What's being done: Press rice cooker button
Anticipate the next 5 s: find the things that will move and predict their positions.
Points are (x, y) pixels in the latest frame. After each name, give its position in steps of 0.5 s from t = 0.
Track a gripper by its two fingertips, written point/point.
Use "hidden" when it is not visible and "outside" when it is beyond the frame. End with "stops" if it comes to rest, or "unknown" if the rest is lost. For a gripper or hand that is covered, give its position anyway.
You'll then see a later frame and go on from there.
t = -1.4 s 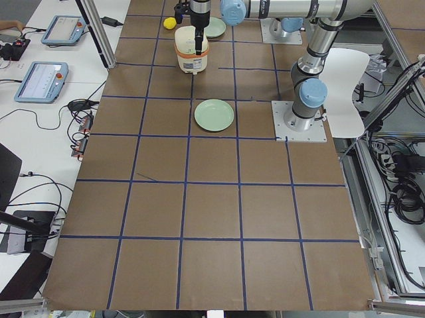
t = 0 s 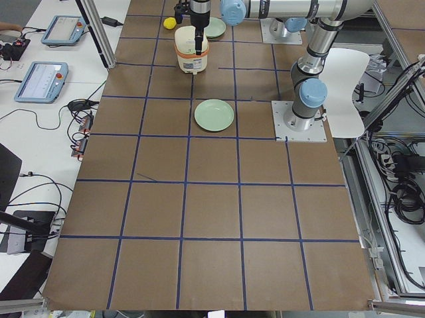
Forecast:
left gripper: (187, 15)/(187, 14) (187, 16)/(187, 15) (187, 20)/(187, 19) (187, 26)/(187, 24) (187, 28)/(187, 27) (187, 27)/(187, 26) (187, 22)/(187, 21) (187, 17)/(187, 16) (187, 15)/(187, 13) (187, 13)/(187, 12) (187, 11)/(187, 10)

